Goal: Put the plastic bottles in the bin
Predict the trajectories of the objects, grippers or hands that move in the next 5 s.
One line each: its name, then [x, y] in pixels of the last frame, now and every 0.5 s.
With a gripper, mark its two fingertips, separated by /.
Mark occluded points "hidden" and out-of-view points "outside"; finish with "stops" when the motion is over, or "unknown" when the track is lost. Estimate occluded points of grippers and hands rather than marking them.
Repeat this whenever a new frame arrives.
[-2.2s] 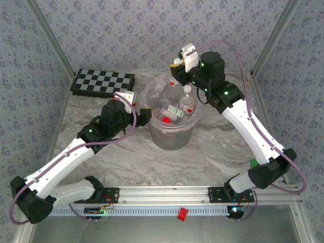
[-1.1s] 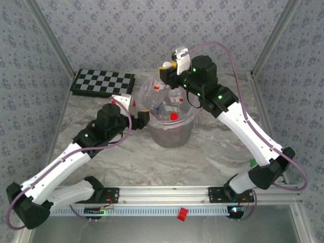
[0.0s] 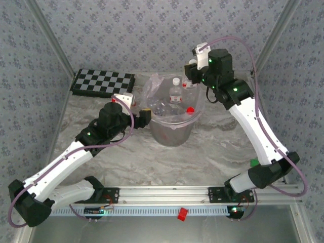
clear bottle with white cap: [189, 85] [186, 100] [187, 104] [189, 106] stops
robot's left gripper: [132, 106]/[149, 111] [132, 106]/[149, 110] [133, 106]/[150, 111] [133, 106]/[150, 111] [127, 104]/[146, 108] [98, 108]/[114, 99] [108, 115]/[116, 101] [113, 110]/[118, 100] [112, 103]/[118, 97] [109, 117]/[117, 103] [115, 107]/[120, 93]
robot's right gripper: [188, 66]/[194, 64] [182, 85]/[188, 83] [181, 93]/[191, 90] [186, 82]/[193, 80] [184, 90]/[196, 87] [204, 87]/[221, 85] [212, 102]/[227, 102] [217, 109]/[232, 110] [218, 106]/[232, 107] [210, 99]/[223, 101] [216, 106]/[230, 107]

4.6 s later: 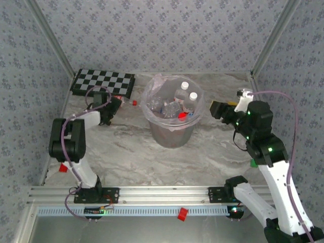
Coca-Cola bottle with red label: [113, 101] [114, 99] [112, 98] [114, 98] [122, 112] [131, 117] [136, 116] [159, 91] [180, 70] [174, 82] [170, 92]
robot's left gripper: [111, 117]/[118, 103] [116, 105]/[120, 93] [112, 103]/[115, 96] [112, 100]/[120, 99] [118, 116]/[124, 120] [129, 119]/[134, 124] [135, 119]/[139, 124] [123, 106]/[138, 115] [128, 100]/[144, 99] [132, 102]/[147, 98] [135, 100]/[149, 95]
robot's right gripper: [213, 102]/[227, 103] [215, 106]/[229, 108] [216, 107]/[230, 109] [179, 89]/[191, 86] [132, 95]/[144, 84] [125, 95]/[134, 87] [128, 96]/[133, 91] [152, 69]/[159, 62] [183, 47]/[192, 42] [174, 61]/[182, 58] [167, 75]/[175, 72]

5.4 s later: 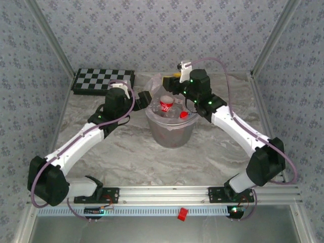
clear bottle with white cap: [189, 107] [189, 110] [189, 112] [190, 114] [191, 116] stops
Coca-Cola bottle with red label: [167, 100] [167, 104] [170, 100] [169, 104] [169, 108] [169, 112] stops
bin with plastic liner: [174, 110] [173, 113] [173, 114] [173, 116] [174, 119] [175, 121] stops
clear bottle with white cap: [180, 99] [180, 101] [181, 103] [181, 105] [181, 106] stops
clear bottle with red cap: [174, 113] [174, 116] [173, 117] [175, 120] [177, 123] [178, 126] stops
robot's left gripper: [134, 99]/[149, 95] [133, 100]/[149, 96] [132, 100]/[148, 97] [133, 100]/[149, 98] [135, 99]/[152, 98] [140, 97]/[157, 96] [140, 87]/[157, 88] [104, 85]/[126, 85] [88, 119]/[106, 115] [95, 111]/[113, 109] [93, 110]/[112, 109]
robot's right gripper: [163, 81]/[171, 79] [164, 83]/[172, 82] [169, 82]/[184, 77] [174, 58]/[182, 56] [165, 83]/[171, 82] [171, 86]/[175, 85] [174, 82]/[186, 80] [214, 83]/[236, 84] [226, 124]/[245, 130] [226, 120]/[244, 126] [223, 115]/[241, 118]

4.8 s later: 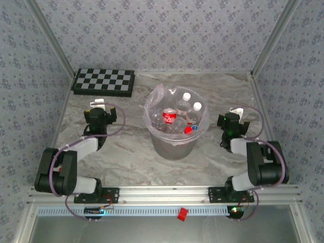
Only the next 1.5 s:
robot's left gripper: [92, 111]/[110, 109] [90, 113]/[108, 112] [89, 119]/[106, 116] [89, 118]/[106, 116]

